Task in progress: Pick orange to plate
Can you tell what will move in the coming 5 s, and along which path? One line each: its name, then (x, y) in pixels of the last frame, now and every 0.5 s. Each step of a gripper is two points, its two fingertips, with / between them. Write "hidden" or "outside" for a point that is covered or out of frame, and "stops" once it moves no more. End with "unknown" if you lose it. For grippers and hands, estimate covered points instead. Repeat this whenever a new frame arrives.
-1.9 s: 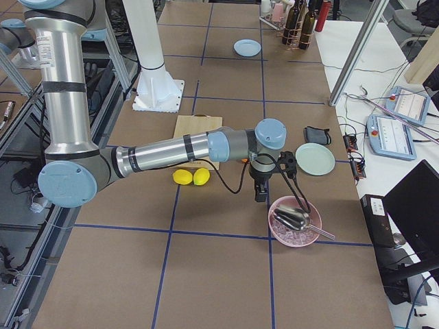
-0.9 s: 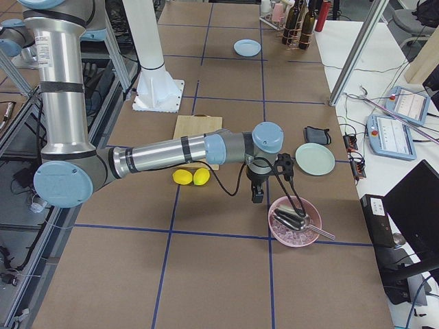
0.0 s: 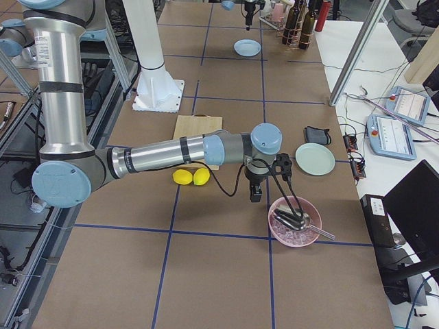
light blue plate: (247, 47) (247, 47) (246, 47) (246, 49) (243, 67) (241, 85) (239, 96) stops
robot's left gripper: (250, 25)/(247, 30) (248, 34)/(245, 40) (247, 38)/(245, 42) (248, 41)/(248, 41) (249, 46)/(249, 46) (239, 77)/(239, 77) (239, 87)/(239, 87) (240, 84)/(240, 86) (239, 79)/(240, 82) (239, 79)/(240, 82) (239, 76)/(240, 79)
robot's right gripper: (250, 176)/(253, 198) (250, 175)/(252, 197) (250, 175)/(252, 197) (250, 175)/(252, 197) (250, 174)/(252, 196) (248, 171)/(251, 193) (247, 168)/(251, 189) (247, 153)/(249, 173) (246, 139)/(246, 155) (247, 143)/(247, 158) (247, 145)/(247, 160)

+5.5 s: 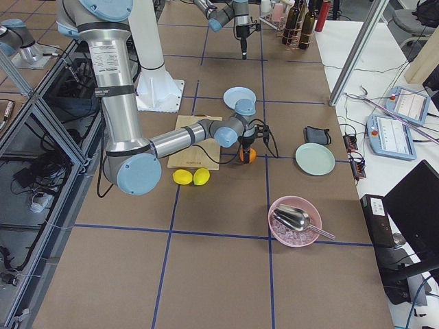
orange: (248, 155) (248, 136) (249, 117) (246, 106) (242, 98) hidden hidden hidden hidden (239, 96) (239, 96)
robot's left gripper: (244, 58)/(244, 60) (245, 44)/(244, 46) (247, 29)/(243, 32) (249, 21)/(244, 25) (249, 21)/(244, 25) (249, 21)/(244, 25) (249, 20)/(244, 25) (251, 15)/(246, 20) outside/(251, 4) outside outside
robot's right gripper: (247, 147)/(247, 161) (247, 148)/(247, 160) (251, 118)/(250, 129) (244, 91)/(241, 102) (242, 90)/(239, 99) (240, 92)/(237, 102) (243, 85)/(239, 97) (251, 104)/(249, 119) (251, 160)/(254, 179) (240, 194)/(246, 217) (239, 194)/(244, 218)

